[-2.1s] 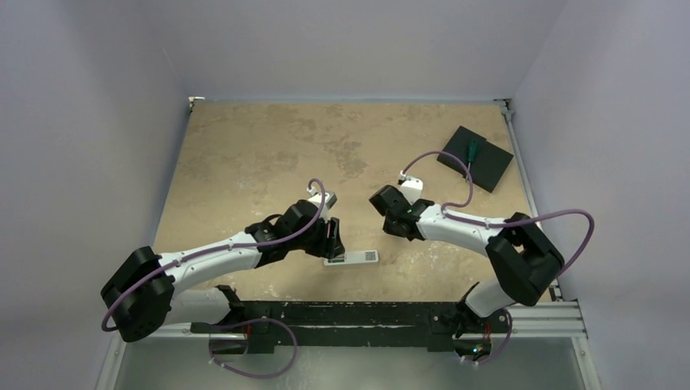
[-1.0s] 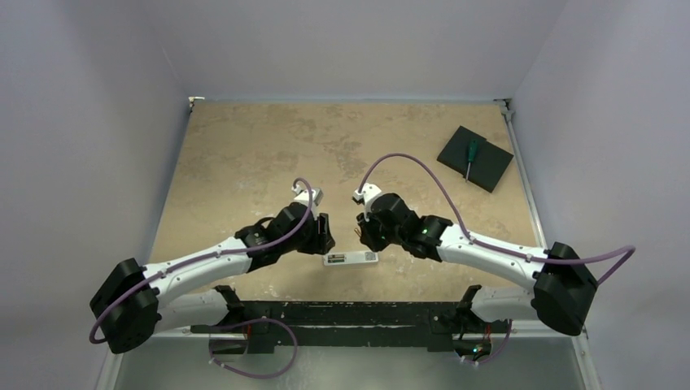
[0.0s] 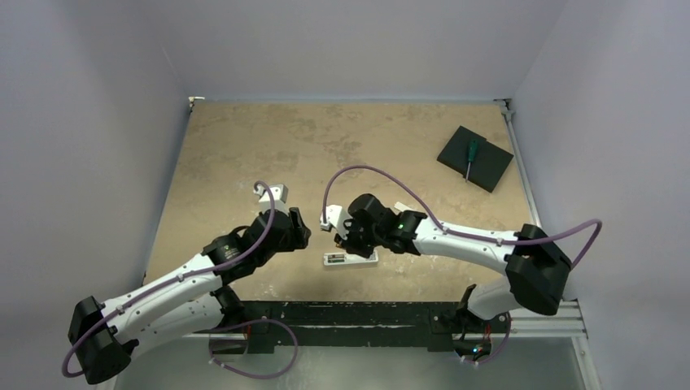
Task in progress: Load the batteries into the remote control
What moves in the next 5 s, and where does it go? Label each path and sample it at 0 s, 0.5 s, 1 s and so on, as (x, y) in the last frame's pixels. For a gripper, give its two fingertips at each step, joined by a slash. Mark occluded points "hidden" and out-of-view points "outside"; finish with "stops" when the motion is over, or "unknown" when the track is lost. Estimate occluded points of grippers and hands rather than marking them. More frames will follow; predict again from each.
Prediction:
robot's left gripper: (294, 232)/(309, 231) (289, 231)/(304, 230) (287, 231)/(303, 230) (287, 231)/(303, 230) (287, 231)/(303, 230) (287, 231)/(303, 230) (292, 235)/(307, 234) (308, 244)/(323, 245) (313, 250)/(330, 251) (316, 255)/(330, 255) (318, 258)/(331, 258)
robot's right gripper: (347, 250)/(348, 248) (343, 254)/(344, 251) (344, 258)/(344, 255) (344, 258)/(345, 253) (343, 259)/(344, 254) (340, 254)/(341, 249) (341, 243)/(344, 238) (348, 244)/(357, 237) (346, 246)/(355, 240) (344, 248)/(352, 244) (343, 250)/(351, 247)

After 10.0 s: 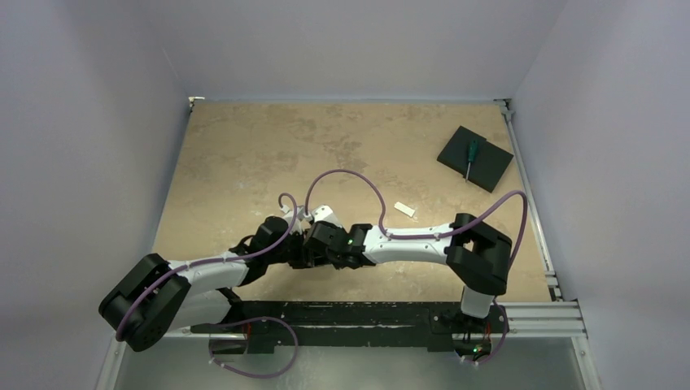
gold and black battery: hidden hidden hidden hidden (336, 256) (336, 256) (336, 256) (336, 256) (338, 263) (347, 265) (352, 265)
robot's left gripper: (322, 260)/(330, 260) (322, 260)/(329, 260) (318, 255)/(326, 255) (316, 256)/(324, 255) (316, 251)/(325, 251) (320, 241)/(330, 241) (327, 236)/(338, 236) (328, 238)/(339, 238) (330, 242)/(340, 242) (325, 249)/(336, 249) (321, 251)/(331, 251)
robot's right gripper: (340, 256)/(341, 255) (336, 254)/(337, 253) (332, 254)/(333, 254) (334, 254)/(335, 253) (340, 242)/(348, 238) (362, 250)/(366, 248) (370, 267)/(370, 267) (366, 270)/(366, 270) (366, 255)/(366, 255) (360, 247)/(360, 247) (352, 238)/(352, 238)

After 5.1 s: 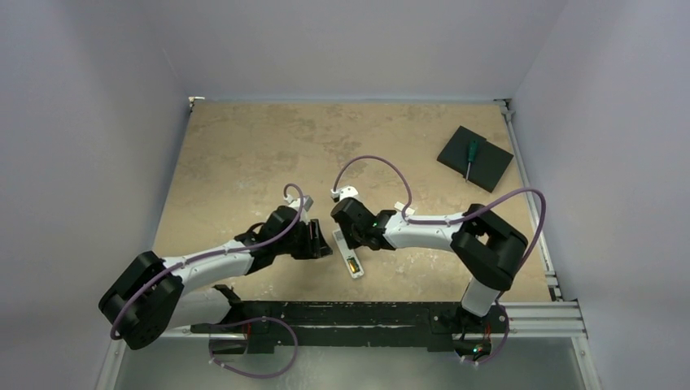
robot's right gripper: (351, 237)/(351, 237) (344, 237)/(344, 237) (357, 219)/(362, 216) (378, 202)/(393, 195) (387, 199)/(410, 191) (390, 205)/(412, 198) (389, 207)/(409, 201) (390, 208)/(408, 204) (393, 213)/(407, 210) (395, 215)/(407, 213) (394, 217)/(403, 215)

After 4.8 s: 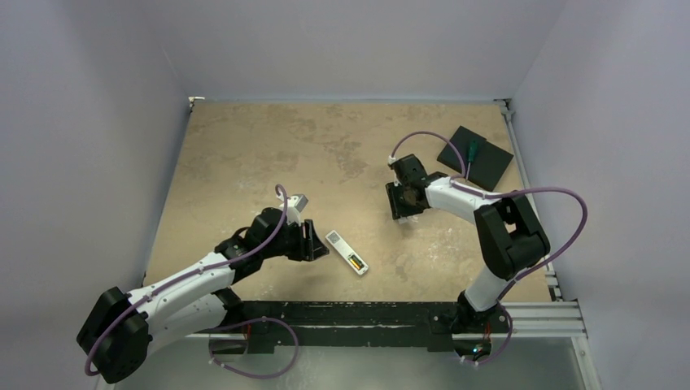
white battery cover: (406, 218) (405, 219) (400, 223) hidden (354, 236) stops
robot's right gripper: (393, 217)/(404, 215) (395, 217)/(402, 216) (390, 223)/(397, 221) (376, 230)/(382, 228) (365, 246)/(370, 243) (364, 249)/(374, 243) (356, 245)/(371, 235) (361, 241)/(376, 231) (360, 243)/(373, 233) (358, 238)/(370, 229) (358, 236)/(367, 228)

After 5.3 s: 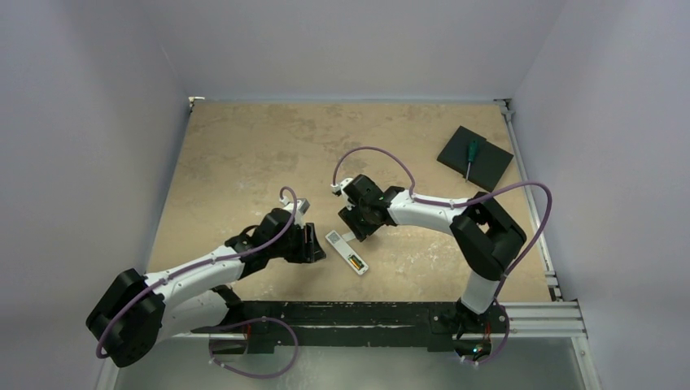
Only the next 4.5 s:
robot's left gripper: (313, 253)/(324, 254) (314, 253)/(325, 254) (314, 253)/(326, 254) (314, 253)/(326, 254) (314, 253)/(326, 254) (314, 253)/(326, 254) (314, 253)/(326, 254) (319, 249)/(331, 250) (324, 245)/(335, 246) (324, 245)/(335, 246)

